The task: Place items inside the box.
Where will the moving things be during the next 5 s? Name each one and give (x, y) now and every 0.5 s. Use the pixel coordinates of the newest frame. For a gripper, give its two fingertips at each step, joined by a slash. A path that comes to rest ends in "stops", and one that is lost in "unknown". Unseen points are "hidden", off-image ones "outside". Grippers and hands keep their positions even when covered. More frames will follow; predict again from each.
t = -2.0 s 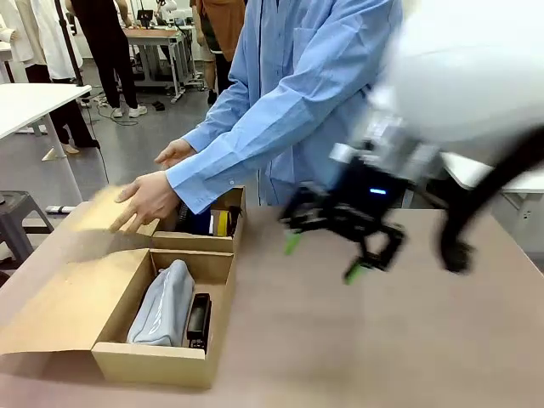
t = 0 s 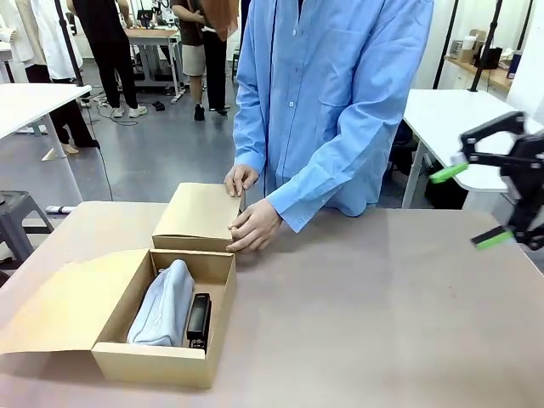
robot's left gripper: outside outside outside outside outside (12, 226)/(23, 205) (15, 233)/(13, 195) (5, 256)/(19, 219) outside outside/(6, 280) outside/(5, 308)
robot's right gripper: (469, 243)/(432, 183) outside outside outside stops

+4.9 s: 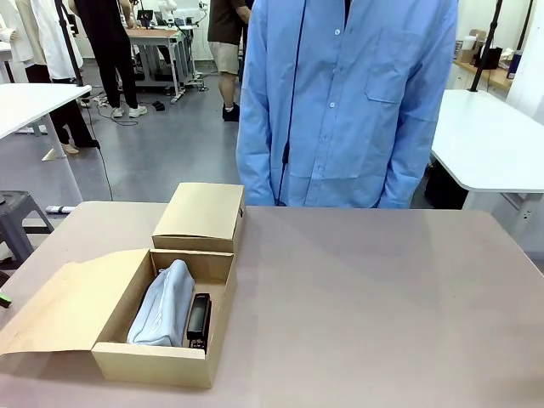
large cardboard box with lid: (131, 315) (131, 315) (129, 313) (126, 310) (138, 312) (153, 314) (167, 317) stops
robot's left gripper: outside/(5, 307) outside/(16, 303) (14, 342)/(46, 306) (35, 338)/(68, 303) (32, 294)/(63, 255) (84, 274)/(110, 234) (187, 298)/(201, 262) (201, 302)/(213, 267) (156, 250)/(171, 221) (151, 245)/(166, 217) (147, 240)/(163, 214)

